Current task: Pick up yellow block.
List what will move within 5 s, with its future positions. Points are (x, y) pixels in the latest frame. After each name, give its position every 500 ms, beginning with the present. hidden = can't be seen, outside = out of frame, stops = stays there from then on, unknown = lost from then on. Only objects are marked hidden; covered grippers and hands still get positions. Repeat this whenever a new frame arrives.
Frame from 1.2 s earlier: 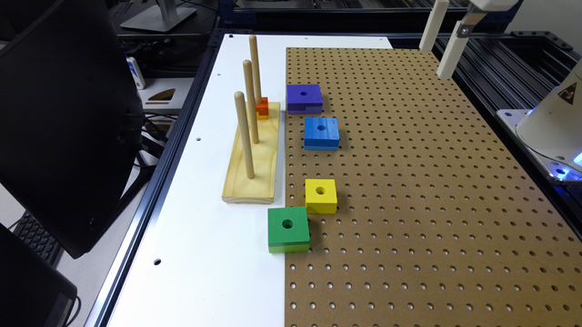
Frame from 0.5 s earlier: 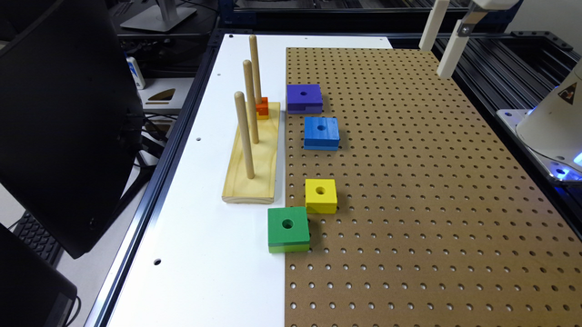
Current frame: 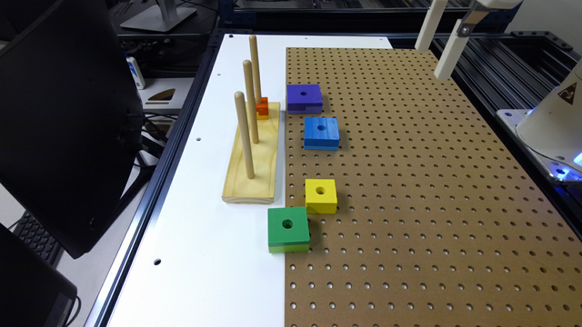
gripper: (429, 60) (412, 65) (392, 70) (387, 79) (375, 93) (368, 116) (363, 116) (354, 115) (348, 132) (342, 152) (338, 169)

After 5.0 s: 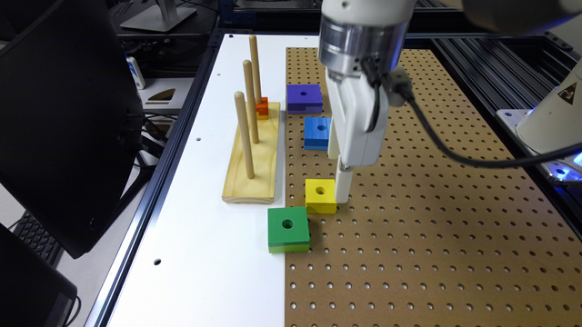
yellow block: (321, 196) (321, 196) (321, 196) (321, 196) (321, 196) (321, 196) (321, 195) (321, 194) (321, 187) (323, 167) (328, 144)
gripper: (338, 169) (334, 172) (330, 171) (326, 183) (323, 182) (321, 189) (321, 192) (321, 191) (321, 190) (322, 166) (327, 144)

